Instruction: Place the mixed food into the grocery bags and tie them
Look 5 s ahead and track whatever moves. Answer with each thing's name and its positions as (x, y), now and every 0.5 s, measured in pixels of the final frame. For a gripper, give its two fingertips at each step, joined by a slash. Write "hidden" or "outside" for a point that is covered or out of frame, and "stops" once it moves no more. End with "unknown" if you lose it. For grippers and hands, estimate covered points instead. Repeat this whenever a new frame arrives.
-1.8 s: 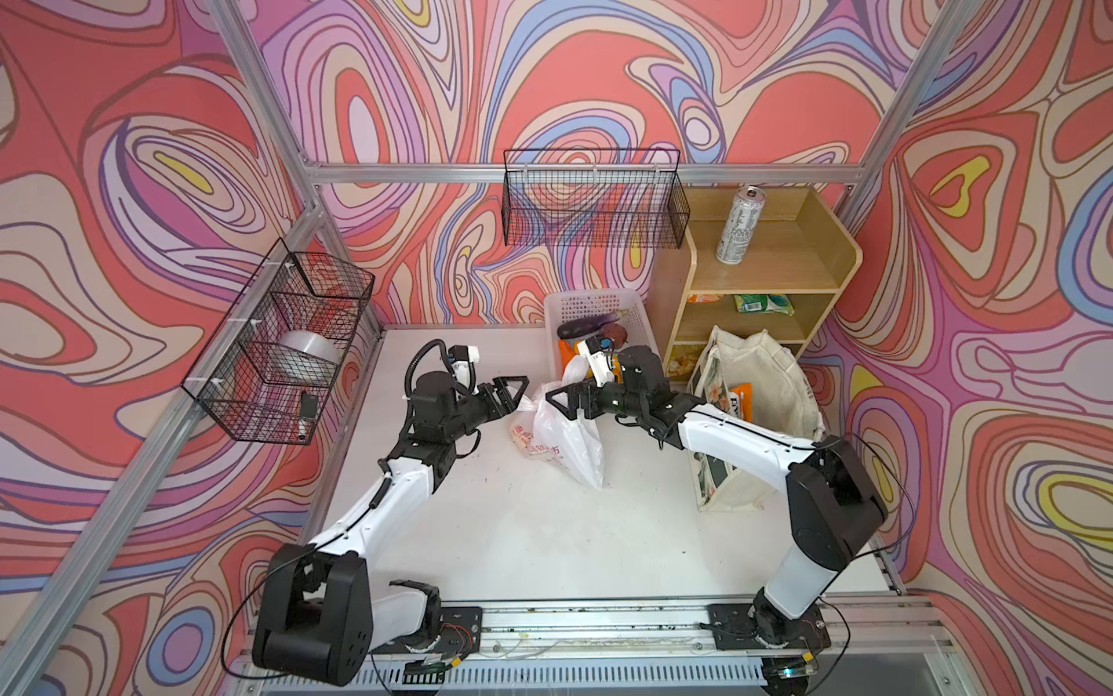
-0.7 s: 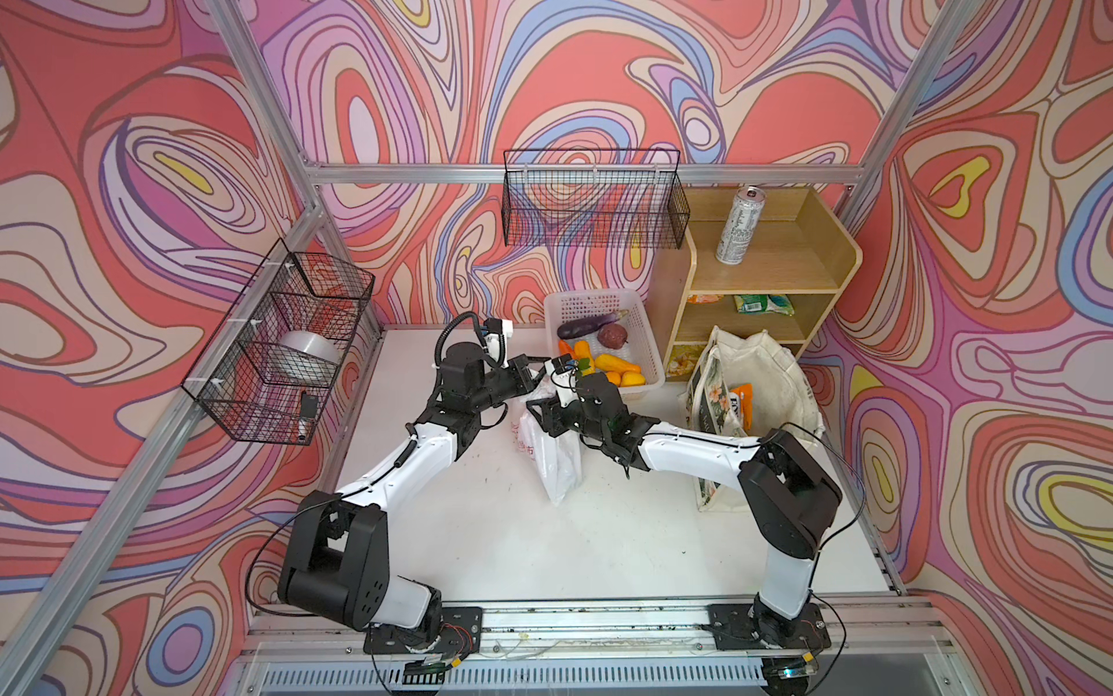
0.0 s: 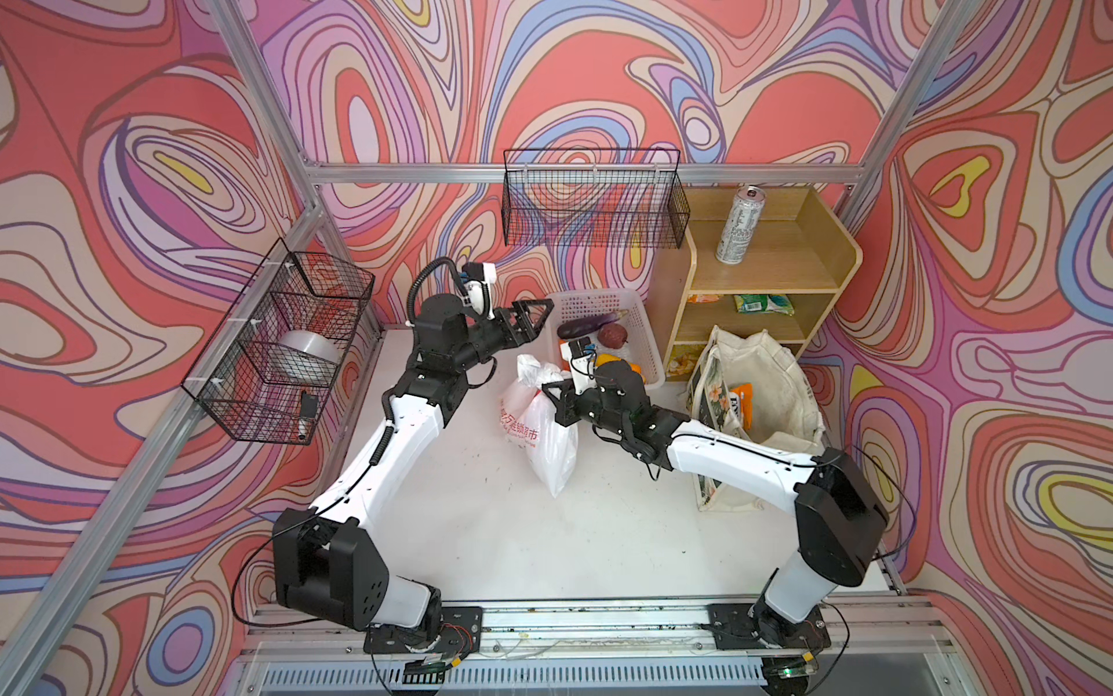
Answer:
white plastic grocery bag: (541, 425) (648, 357) (751, 310) (772, 325) (770, 327) (750, 337) (704, 348) (686, 351) (685, 365) (678, 393) (665, 413)
cream canvas tote bag: (753, 419) (753, 419) (753, 419) (753, 419) (753, 419) (733, 426) (679, 443) (649, 456) stops
white basket of vegetables: (603, 345) (603, 345) (603, 345) (603, 345) (603, 345) (603, 345) (587, 345) (570, 346) stops
robot's left gripper: (528, 309)/(551, 303) (489, 293)/(515, 282) (609, 324)/(640, 322) (697, 360)/(732, 363) (709, 378)/(723, 379) (704, 384)/(706, 384) (621, 387)/(622, 387) (606, 411)/(607, 411) (604, 406)/(605, 406) (603, 396)/(604, 397) (605, 412)/(606, 413)
robot's right gripper: (543, 386)/(545, 386) (620, 303)/(621, 303) (770, 265)/(772, 265) (809, 280)/(811, 280) (809, 282)/(811, 282) (788, 285)/(790, 285) (710, 295)/(711, 295) (705, 298)/(706, 298) (703, 300)/(704, 300) (690, 352)/(691, 352) (674, 363)/(675, 364)

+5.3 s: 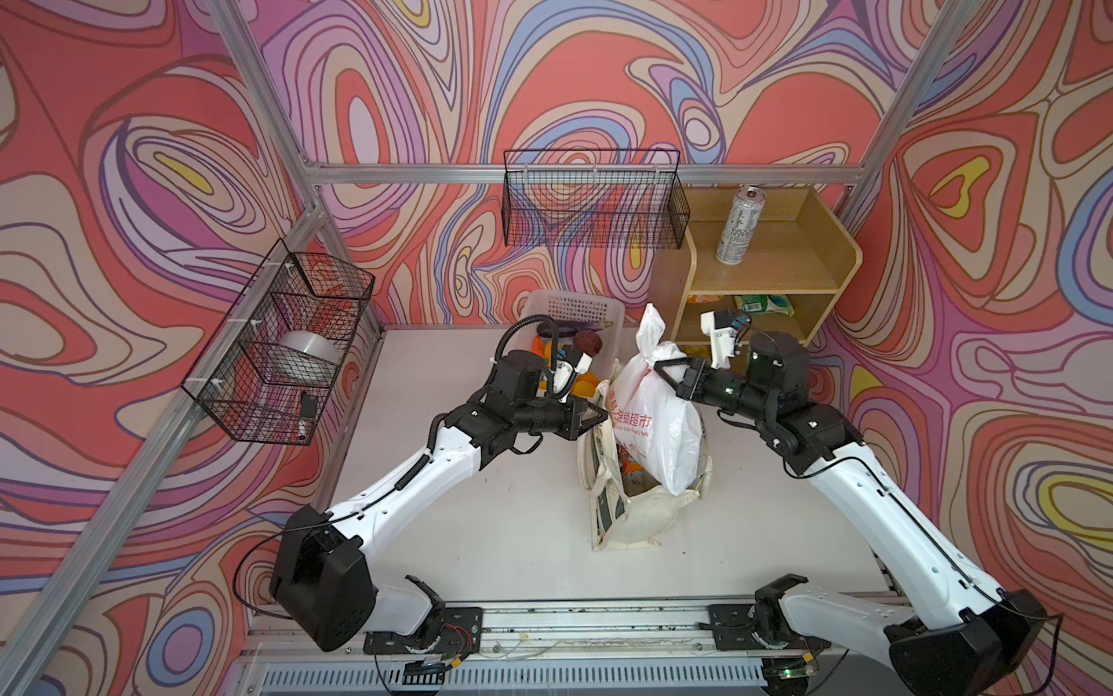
white plastic grocery bag: (656, 414) (646, 449) (649, 447) (649, 445) (649, 444) (640, 443) (627, 442) stops
cream canvas tote bag: (643, 456) (643, 456) (643, 456) (643, 456) (643, 456) (634, 454) (621, 452) stops
robot's left gripper: (606, 415)/(607, 415) (601, 410)/(602, 410) (598, 409)/(599, 409) (594, 408)/(595, 408) (593, 408)/(594, 408) (594, 410)/(594, 410) (589, 407)/(597, 409) (505, 363)/(549, 367) (403, 414)/(451, 404) (408, 434)/(452, 426) (421, 426)/(463, 422)
robot's right gripper: (654, 366)/(655, 366) (623, 428)/(624, 427) (615, 440)/(626, 439) (602, 400)/(644, 392) (689, 413)/(730, 421) (648, 416)/(649, 416) (612, 401)/(640, 404) (689, 345)/(730, 358) (725, 388)/(771, 404) (723, 412)/(766, 424) (708, 406)/(749, 412)

